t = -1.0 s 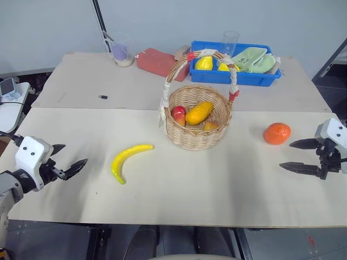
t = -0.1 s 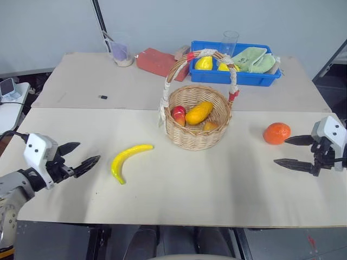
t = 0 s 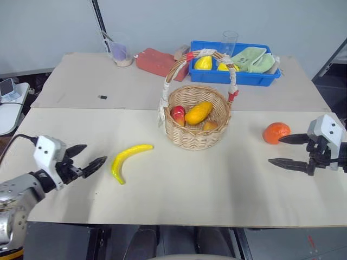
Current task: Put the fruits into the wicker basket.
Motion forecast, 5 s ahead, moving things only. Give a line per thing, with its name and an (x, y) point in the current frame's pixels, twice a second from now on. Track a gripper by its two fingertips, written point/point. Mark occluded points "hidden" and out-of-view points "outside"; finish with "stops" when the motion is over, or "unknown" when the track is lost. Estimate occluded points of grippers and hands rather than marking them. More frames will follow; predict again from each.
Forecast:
yellow banana: (127, 159) (127, 159) (127, 157) (155, 139) (184, 122) (198, 116) (198, 116) (196, 116) (194, 116) (197, 116) (198, 116)
orange: (277, 134) (277, 134) (277, 134) (279, 134) (281, 135) (279, 134) (278, 133) (262, 134) (226, 131) (195, 120) (188, 118)
left gripper: (87, 145)/(107, 157) (111, 155)/(130, 162) (114, 156)/(125, 157) (144, 129)/(158, 138) (174, 102)/(191, 120) (190, 106)/(203, 132) (192, 123)/(200, 153) (180, 129)/(189, 158) (159, 124)/(172, 150) (155, 116)/(171, 141) (155, 112)/(172, 138)
right gripper: (278, 140)/(268, 160) (237, 126)/(235, 154) (235, 127)/(233, 155) (248, 121)/(241, 148) (261, 115)/(249, 140) (278, 114)/(261, 132) (279, 123)/(263, 133) (263, 124)/(250, 136) (231, 114)/(217, 135) (208, 99)/(194, 120) (216, 101)/(203, 118)

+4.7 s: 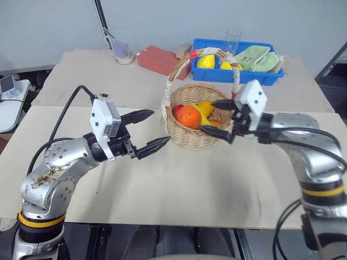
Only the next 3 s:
yellow banana: (198, 116) (198, 116) (198, 116) (223, 113) (249, 111) (252, 113) (252, 113)
orange: (189, 118) (188, 118) (187, 118) (210, 111) (235, 106) (239, 108) (239, 108)
wicker basket: (198, 109) (198, 109) (198, 109) (226, 106) (254, 104) (258, 106) (258, 106)
left gripper: (155, 111)/(171, 136) (156, 112)/(172, 139) (157, 113)/(172, 141) (159, 112)/(173, 139) (159, 110)/(174, 135) (135, 119)/(151, 141) (94, 140)/(113, 158)
right gripper: (210, 104)/(197, 127) (220, 98)/(207, 112) (229, 93)/(218, 97) (258, 94)/(250, 96) (292, 97)/(279, 98) (292, 111)/(271, 120) (279, 132)/(266, 151)

